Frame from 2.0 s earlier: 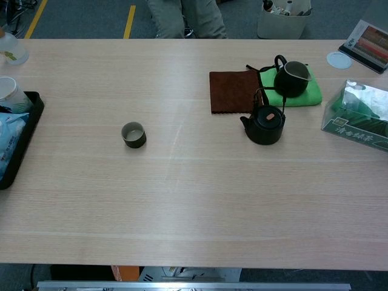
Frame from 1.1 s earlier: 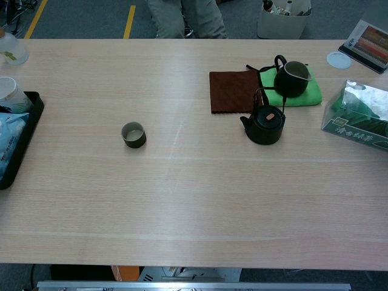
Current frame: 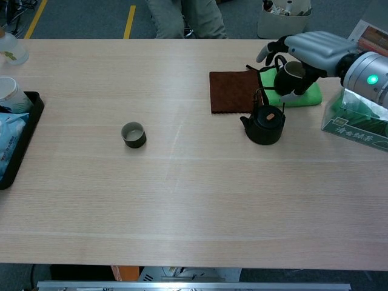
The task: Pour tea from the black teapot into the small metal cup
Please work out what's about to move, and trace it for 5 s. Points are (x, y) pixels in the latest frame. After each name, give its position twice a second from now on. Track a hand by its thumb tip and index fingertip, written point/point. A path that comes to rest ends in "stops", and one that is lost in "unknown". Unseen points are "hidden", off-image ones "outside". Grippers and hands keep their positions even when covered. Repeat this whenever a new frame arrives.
right robot hand: (280, 100)/(258, 61) (266, 108)/(246, 74) (267, 115)/(246, 83) (271, 123)/(248, 87) (284, 132)/(259, 93) (291, 137)/(271, 106) (286, 148)/(269, 118) (280, 155)/(265, 126) (281, 163)/(265, 130) (276, 165)/(270, 145) (266, 159)/(274, 145)

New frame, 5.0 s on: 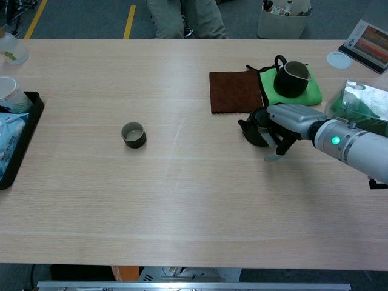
black teapot: (263, 127) (255, 120) (248, 116) (249, 113) (254, 108) (256, 111) (260, 106) (259, 105) (269, 96) (271, 90) (283, 84)
left robot hand: outside outside outside outside outside outside outside outside outside (2, 127)/(19, 82) (73, 139)/(95, 102)
right robot hand: (265, 159)/(274, 145) (258, 139)/(272, 123) (253, 123)/(269, 105) (252, 111)/(271, 92) (253, 108)/(278, 85) (255, 109)/(282, 85) (246, 98)/(282, 81) (247, 89)/(282, 79) (254, 77)/(285, 76) (258, 70)/(290, 70) (269, 59)/(303, 59)

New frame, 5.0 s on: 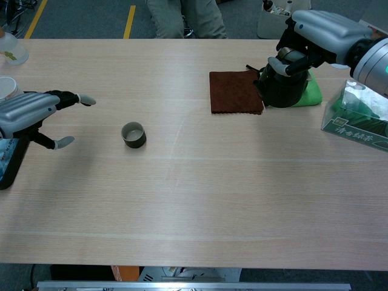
black teapot: (283, 84) (285, 83) (289, 84) (290, 84) (291, 84) (293, 81) (299, 79) (302, 78) (296, 82) (277, 90) (256, 99)
small metal cup: (134, 135) (134, 135) (134, 135) (136, 133) (139, 132) (163, 130) (181, 139) (184, 141) stops
left robot hand: (73, 139)/(95, 102) (108, 143)/(127, 113) (124, 146)/(139, 119) (129, 143)/(142, 121) (133, 142)/(145, 120) (156, 141)/(169, 118) (175, 149)/(188, 127) (178, 151)/(191, 126) (170, 145)/(188, 105) (128, 117)/(141, 72) (63, 96)/(67, 39)
right robot hand: (269, 59)/(303, 59) (272, 58)/(306, 58) (276, 58)/(310, 58) (279, 58)/(313, 58) (280, 59)/(314, 59) (283, 56)/(316, 55) (289, 53)/(323, 53) (292, 53)/(327, 52) (286, 57)/(320, 56) (265, 68)/(297, 67) (241, 80)/(272, 78)

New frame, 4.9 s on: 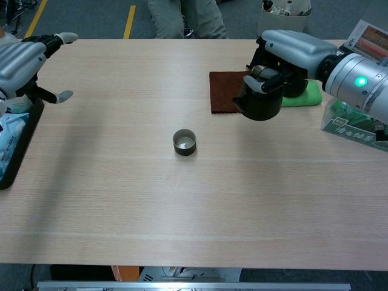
black teapot: (259, 98) (241, 105) (221, 107) (210, 109) (205, 108) (204, 107) (205, 107) (207, 113) (214, 114) (239, 117) (258, 127)
left robot hand: (72, 93)/(77, 38) (26, 109)/(25, 45) outside outside outside outside outside (3, 119)/(0, 53) (10, 120)/(4, 55) (18, 124)/(15, 59) (22, 129)/(20, 65)
right robot hand: (245, 78)/(276, 76) (224, 89)/(253, 87) (201, 95)/(226, 92) (184, 104)/(206, 99) (180, 108)/(199, 102) (179, 109)/(197, 103) (180, 109)/(198, 104) (183, 111)/(203, 107) (193, 103)/(217, 101) (225, 103)/(252, 101) (245, 115)/(270, 114)

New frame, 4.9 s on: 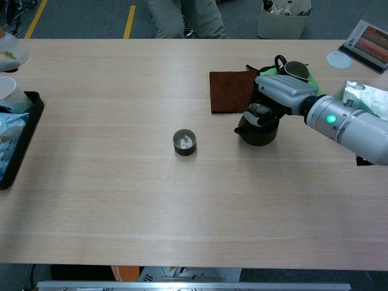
black teapot: (258, 126) (260, 132) (262, 136) (261, 138) (261, 138) (260, 138) stops
left robot hand: (22, 129)/(19, 64) (24, 132)/(22, 69) (26, 135)/(26, 73) (28, 136)/(28, 74) (29, 135)/(30, 73) (30, 136)/(32, 75) (31, 136)/(32, 75) (32, 138)/(33, 77) (32, 139)/(35, 78) (27, 133)/(27, 70) (18, 123)/(16, 59)
right robot hand: (244, 113)/(270, 112) (247, 121)/(272, 120) (249, 128)/(273, 126) (250, 135)/(272, 129) (250, 146)/(269, 133) (253, 147)/(266, 134) (253, 147)/(257, 132) (256, 148)/(254, 127) (258, 147)/(249, 119) (281, 131)/(263, 83) (312, 111)/(294, 44)

